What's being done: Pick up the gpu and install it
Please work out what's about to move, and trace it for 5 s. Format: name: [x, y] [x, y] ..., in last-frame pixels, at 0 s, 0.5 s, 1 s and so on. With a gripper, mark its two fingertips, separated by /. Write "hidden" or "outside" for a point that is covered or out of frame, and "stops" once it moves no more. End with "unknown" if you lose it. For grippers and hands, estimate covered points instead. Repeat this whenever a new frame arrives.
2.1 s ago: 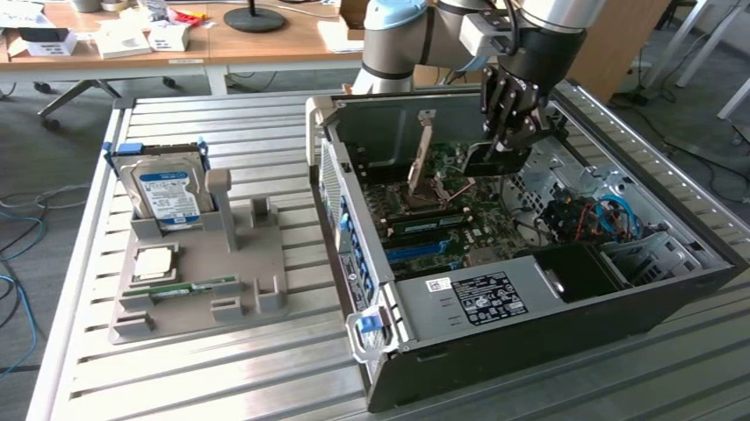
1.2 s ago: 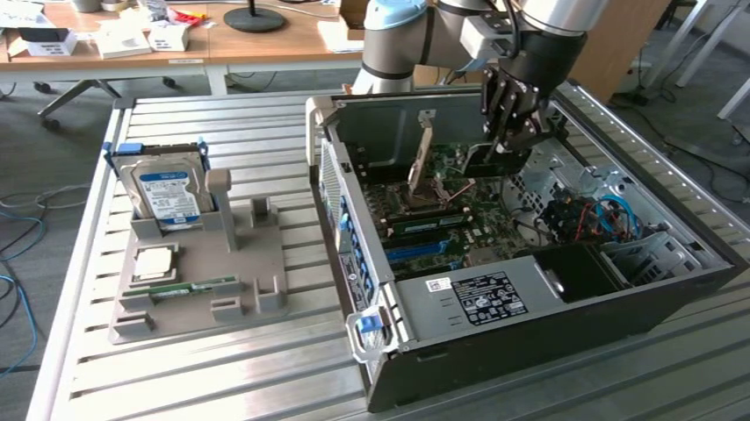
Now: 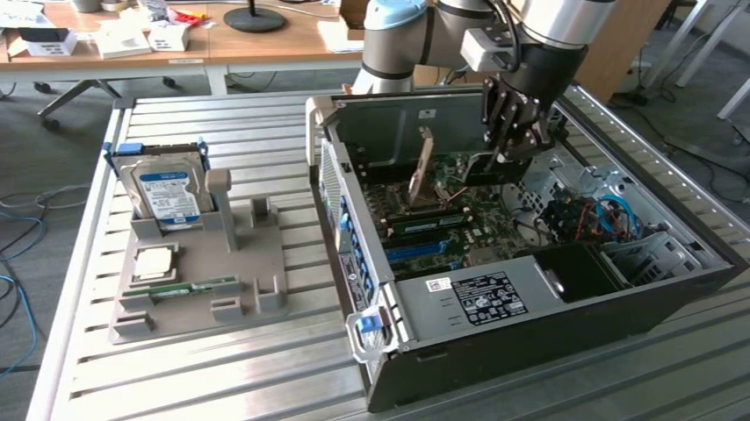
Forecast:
graphics card: [473, 167] [472, 171] [471, 174] [471, 174] [470, 177] [469, 180] [468, 184] [467, 186] stops
gripper: [488, 162]/[493, 171] [486, 166]/[492, 174] [486, 167]/[491, 176] [486, 167]/[491, 176] [485, 170]/[490, 179] [483, 174]/[488, 182] [482, 177]/[487, 185] [481, 178]/[486, 187] stops

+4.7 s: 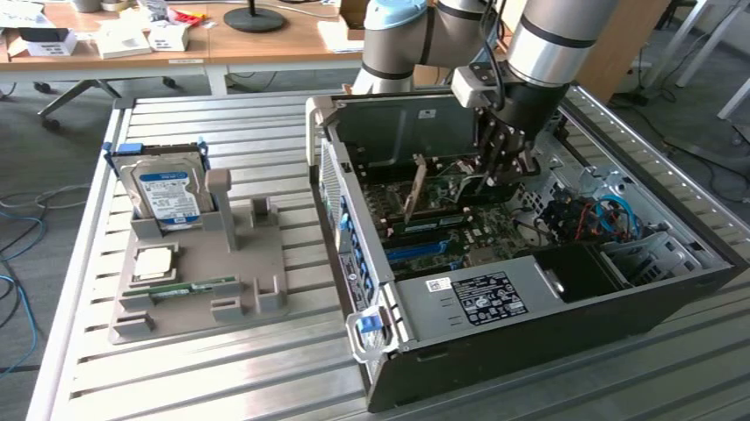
graphics card: [466, 189] [466, 190] [467, 192] [468, 195] [469, 198] [468, 198] [464, 199] [459, 200] [454, 202] [449, 204] [445, 206]
gripper: [480, 183]/[485, 191] [480, 184]/[485, 193] [482, 187]/[487, 196] [483, 189]/[488, 198] [484, 191]/[489, 200] [483, 191]/[488, 200] [478, 192]/[483, 201] [473, 192]/[478, 202] [468, 193]/[473, 202] [463, 195]/[468, 204] [462, 198]/[467, 207]

